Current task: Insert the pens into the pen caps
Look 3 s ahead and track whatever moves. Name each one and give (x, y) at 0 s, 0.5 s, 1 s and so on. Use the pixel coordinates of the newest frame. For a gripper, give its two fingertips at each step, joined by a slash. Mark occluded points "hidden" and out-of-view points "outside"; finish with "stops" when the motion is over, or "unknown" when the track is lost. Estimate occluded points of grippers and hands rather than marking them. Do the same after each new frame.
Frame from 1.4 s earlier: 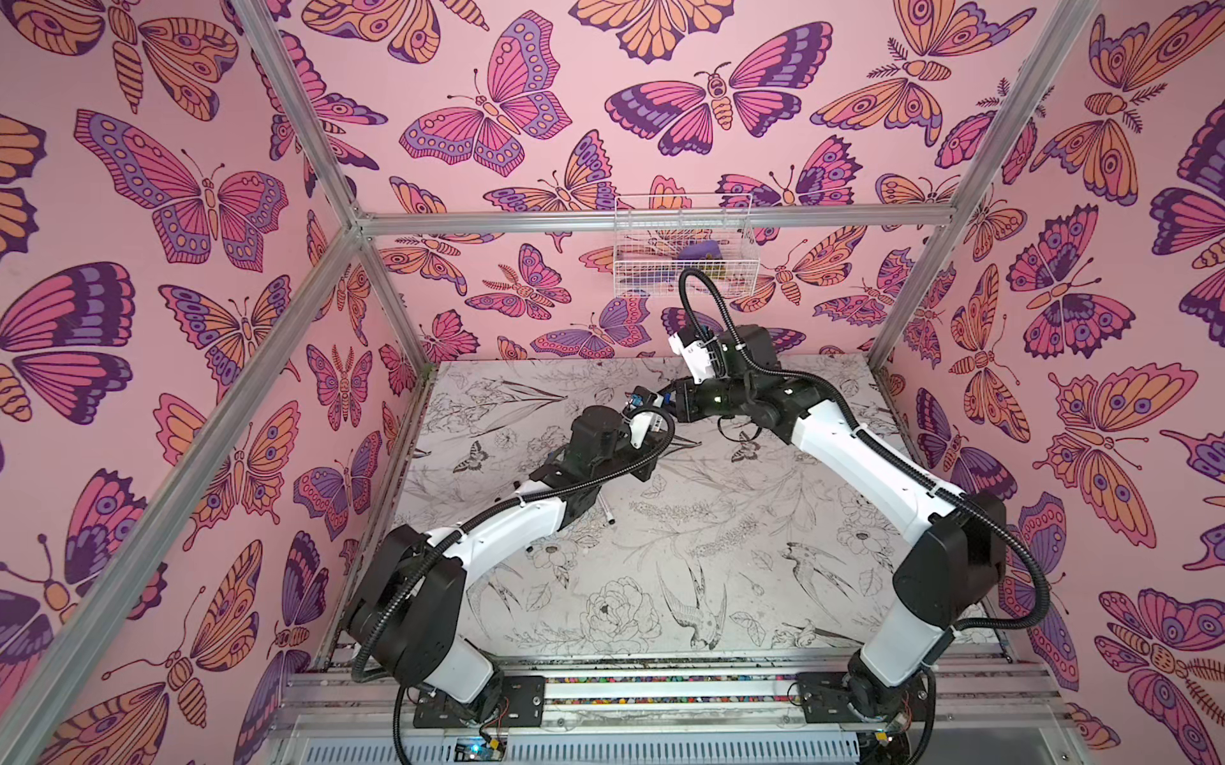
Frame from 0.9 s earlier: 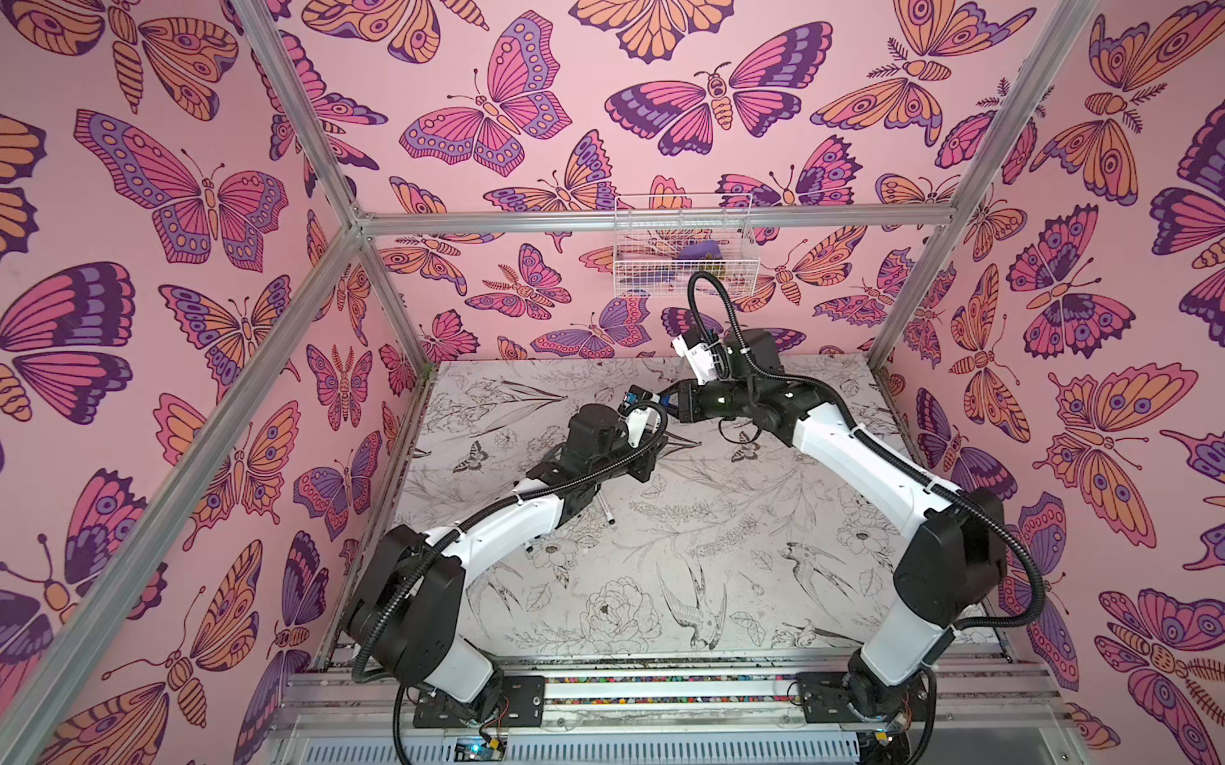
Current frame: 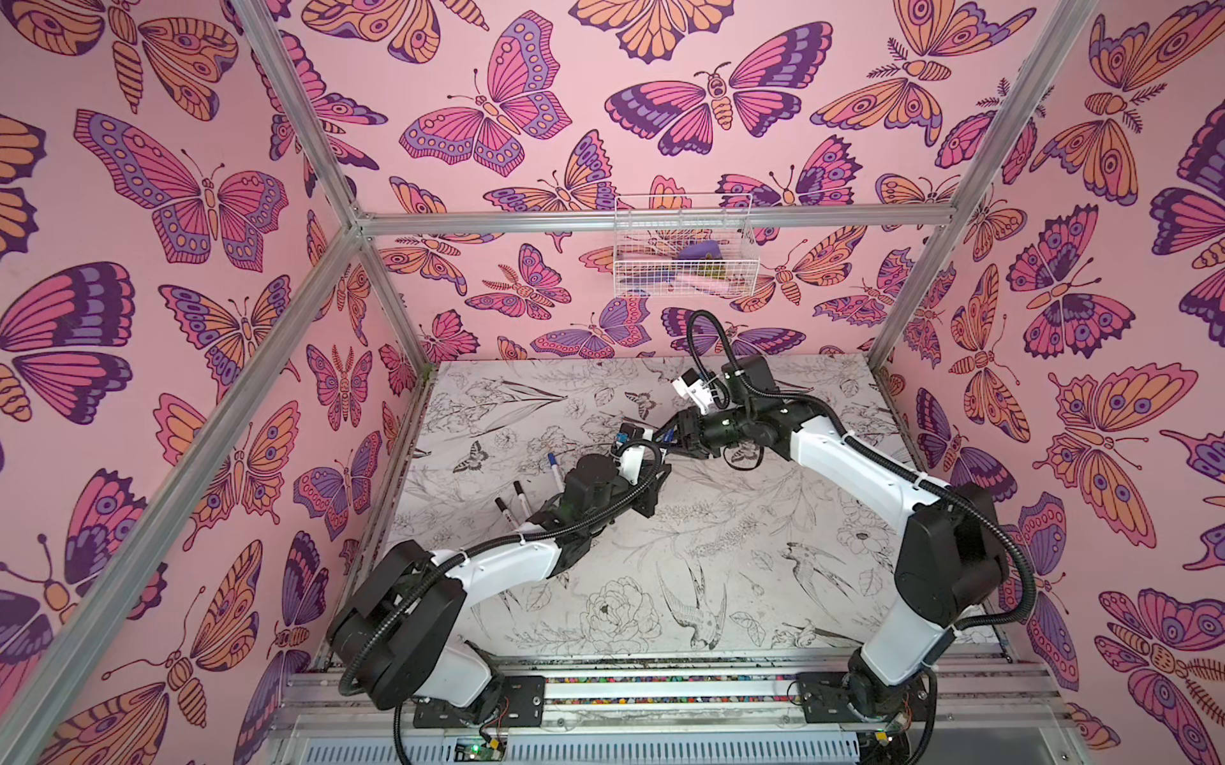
white pen with blue cap: (656, 451) (640, 478) (588, 502) (584, 508) (602, 513) stops
left gripper: (649, 457)/(662, 465) (633, 485)/(647, 491) (582, 508)/(597, 514) (574, 511)/(590, 517) (570, 504)/(591, 511) (527, 503)/(551, 507) (458, 506)/(484, 504)
right gripper: (658, 432)/(662, 446) (669, 412)/(685, 427) (683, 417)/(701, 431) (685, 419)/(703, 432) (693, 420)/(713, 434) (731, 440)/(762, 450) (787, 472)/(837, 477)

